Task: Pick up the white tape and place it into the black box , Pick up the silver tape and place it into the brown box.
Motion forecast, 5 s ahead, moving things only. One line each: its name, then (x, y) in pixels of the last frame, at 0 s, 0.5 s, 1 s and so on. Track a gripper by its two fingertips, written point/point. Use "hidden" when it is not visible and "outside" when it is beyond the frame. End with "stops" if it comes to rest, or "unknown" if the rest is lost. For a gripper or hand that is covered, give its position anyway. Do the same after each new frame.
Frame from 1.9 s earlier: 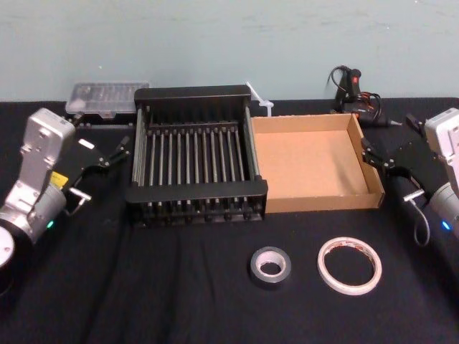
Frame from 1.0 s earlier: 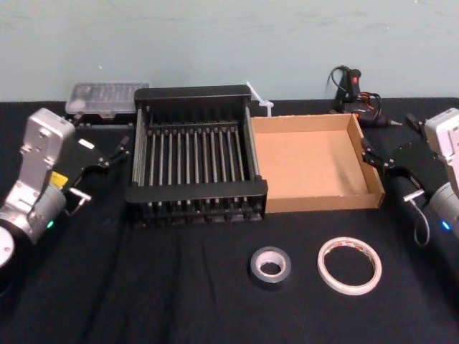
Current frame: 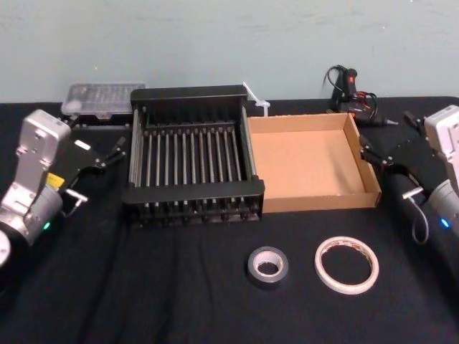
robot's right gripper: (369, 137)/(411, 117) (373, 142)/(415, 121) (381, 170)/(421, 145) (373, 210)/(409, 185) (362, 236)/(396, 211) (355, 247)/(387, 224) (350, 254)/(382, 232) (346, 257)/(377, 235) (344, 259)/(374, 237) stops

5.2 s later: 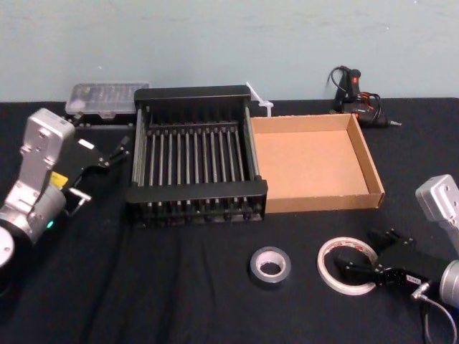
white tape roll: (349, 266) (349, 266) (349, 266) (345, 267) (342, 268) (343, 257) (346, 239) (346, 211) (331, 186) (307, 166) (282, 158)
robot's right gripper: (342, 259)/(373, 236) (343, 259)/(373, 236) (347, 254)/(367, 240) (356, 250)/(362, 245) (358, 249)/(361, 246) (358, 249)/(361, 246) (363, 226)/(367, 224) (367, 192)/(371, 190) (354, 165)/(358, 163) (328, 146)/(332, 144) (299, 136)/(303, 134)

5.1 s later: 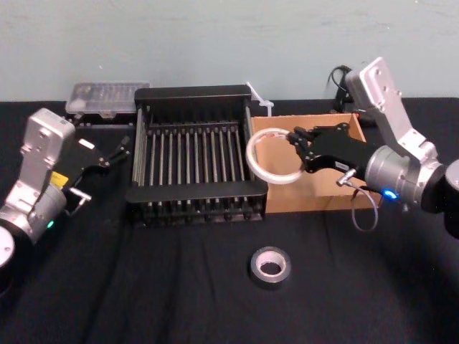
white tape roll: (277, 156) (260, 153) (244, 150) (234, 147) (228, 149) (224, 163) (219, 178) stops
robot's right gripper: (293, 136)/(297, 134) (274, 133)/(277, 130) (257, 129)/(261, 126) (247, 127)/(251, 124) (244, 128)/(247, 125) (243, 128)/(247, 126) (238, 131)/(249, 122) (230, 137)/(256, 116) (230, 138)/(261, 114) (256, 134)/(288, 110) (283, 156)/(315, 131)

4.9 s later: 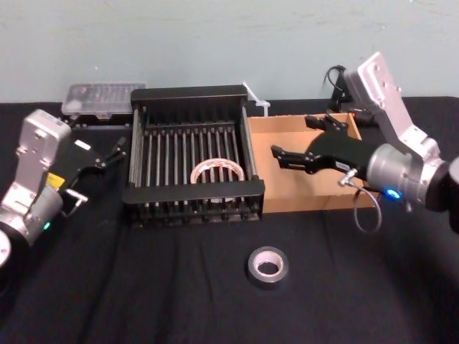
silver tape roll: (270, 268) (270, 268) (270, 268) (270, 268) (270, 268) (270, 268) (270, 268) (270, 268) (270, 268) (271, 267) (276, 261)
robot's right gripper: (280, 150)/(312, 125) (291, 194)/(322, 167) (285, 228)/(313, 198) (277, 251)/(303, 219) (273, 259)/(298, 227) (270, 261)/(295, 230) (267, 262)/(292, 232) (266, 262)/(291, 232) (267, 261)/(290, 233) (273, 254)/(285, 239) (278, 249)/(283, 244)

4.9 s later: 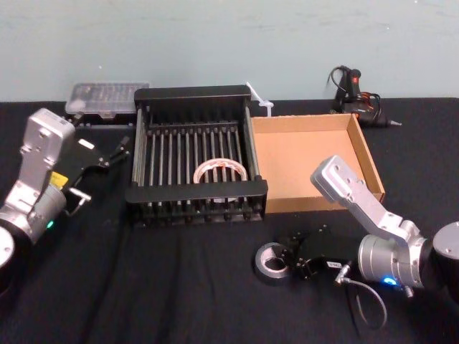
silver tape roll: (275, 264) (282, 249) (289, 235) (301, 207) (316, 173) (320, 159) (321, 158) (321, 164) (321, 169) (321, 174) (321, 174)
robot's right gripper: (278, 249)/(283, 244) (278, 249)/(283, 244) (288, 236)/(293, 231) (311, 195)/(316, 191) (328, 162)/(333, 160) (333, 150)/(339, 148) (334, 148)/(340, 146) (327, 150)/(343, 145) (318, 154)/(351, 142) (334, 135)/(372, 122) (371, 136)/(415, 122)

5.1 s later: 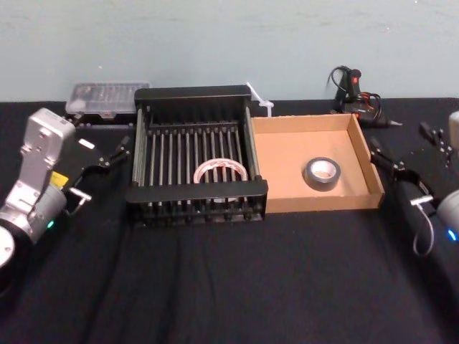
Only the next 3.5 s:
robot's right gripper: (376, 141)/(421, 128) (387, 150)/(432, 139) stops

